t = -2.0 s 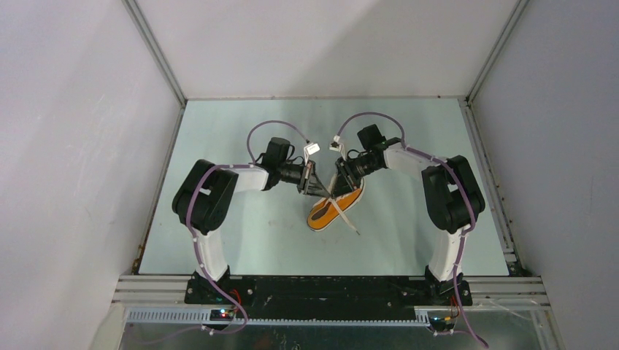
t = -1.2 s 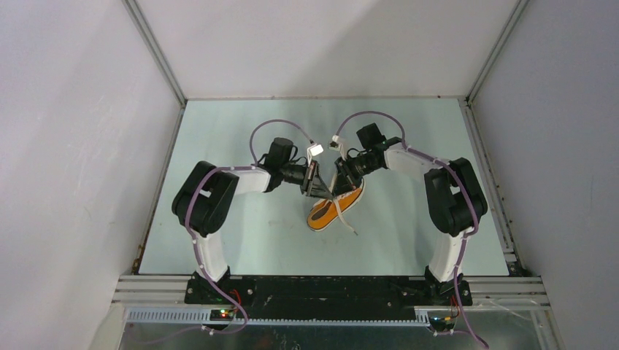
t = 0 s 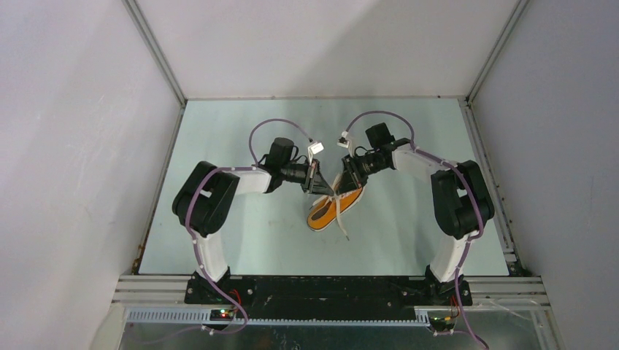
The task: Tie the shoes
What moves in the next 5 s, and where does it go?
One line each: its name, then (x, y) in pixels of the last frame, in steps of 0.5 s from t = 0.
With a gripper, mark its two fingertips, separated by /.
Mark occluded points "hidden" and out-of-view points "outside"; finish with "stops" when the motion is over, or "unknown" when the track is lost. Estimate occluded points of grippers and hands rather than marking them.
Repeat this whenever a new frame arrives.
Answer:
robot's right gripper: (336, 193)/(336, 193) (337, 192)/(337, 191) (334, 195)/(336, 193) (333, 194)/(333, 194) (334, 194)/(334, 194) (333, 195)/(333, 195) (337, 196)/(338, 194) (348, 192)/(349, 191) (339, 197)/(340, 194) (335, 196)/(336, 193) (334, 195)/(334, 195)

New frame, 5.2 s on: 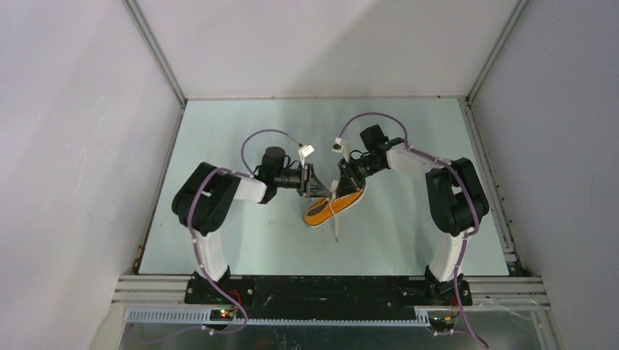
robot's left gripper: (330, 193)/(331, 194) (327, 175)/(332, 180) (333, 183)/(338, 187) (338, 182)/(339, 183) (320, 184)/(320, 184) (309, 189)/(309, 189) (310, 211)/(310, 211) (323, 217)/(323, 217) (325, 210)/(325, 210) (323, 210)/(323, 210) (311, 198)/(311, 198)
robot's right gripper: (335, 196)/(335, 196) (337, 195)/(337, 195) (336, 196)/(336, 196) (336, 196)/(336, 196) (340, 202)/(340, 202) (351, 208)/(351, 208) (361, 218)/(361, 218) (355, 198)/(360, 195) (345, 191)/(357, 193) (338, 194)/(342, 196) (355, 201)/(355, 201)

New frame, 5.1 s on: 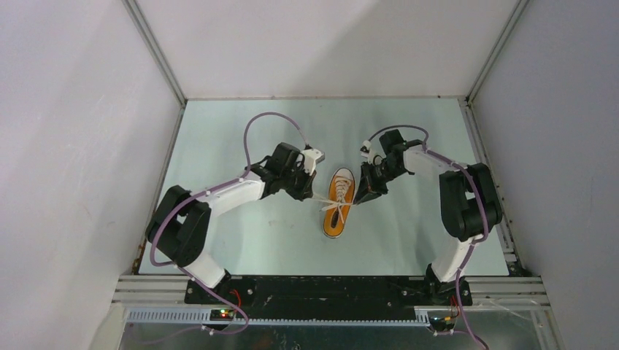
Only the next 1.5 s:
robot's left gripper: (311, 195)/(311, 195) (306, 192)/(306, 192) (301, 183)/(309, 190) (269, 125)/(296, 133)
robot's right gripper: (356, 203)/(356, 203) (357, 202)/(357, 202) (357, 194)/(365, 194) (398, 138)/(424, 135)

